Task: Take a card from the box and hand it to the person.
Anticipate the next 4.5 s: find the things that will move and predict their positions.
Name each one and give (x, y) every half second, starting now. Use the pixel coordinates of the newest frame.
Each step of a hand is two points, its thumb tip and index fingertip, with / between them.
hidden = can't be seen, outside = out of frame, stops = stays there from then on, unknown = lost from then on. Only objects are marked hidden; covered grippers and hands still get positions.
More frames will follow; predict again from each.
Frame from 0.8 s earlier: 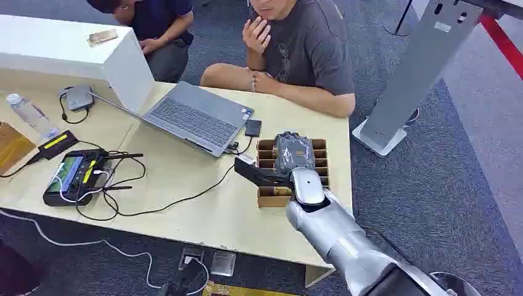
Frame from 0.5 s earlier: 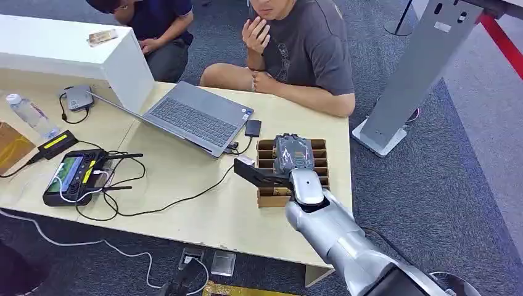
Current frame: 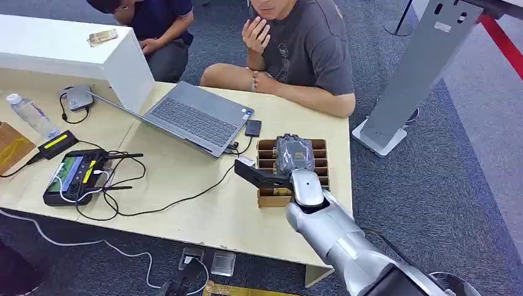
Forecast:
small tan card pack: hidden hidden hidden hidden (273, 137) (299, 94) (313, 87) (271, 67) hidden hidden
five-fingered robot hand: (277, 153)/(279, 142) (278, 157)/(281, 147) (278, 157)/(282, 148) (277, 154)/(280, 145) (267, 137)/(269, 128) (298, 93)/(302, 85) (311, 87)/(314, 79) (297, 110)/(313, 68) (278, 131)/(306, 90) (266, 143)/(301, 108)
human hand (grey-shirted person) on the left: (248, 21)/(259, 17) (248, 21)/(259, 17) (248, 21)/(260, 17) (248, 20)/(260, 16) (248, 14)/(259, 9) (250, 4)/(264, 2) (250, 2)/(263, 0) (257, 26)/(247, 19) (189, 15)/(178, 10) (137, 2)/(129, 0)
human hand (grey-shirted person) on the right: (253, 72)/(247, 71) (253, 72)/(247, 71) (253, 72)/(247, 71) (254, 70)/(248, 69) (253, 55)/(248, 56) (297, 83)/(287, 91) (306, 84)/(300, 88) (276, 68)/(271, 72) (265, 72)/(259, 75) (262, 78)/(256, 80)

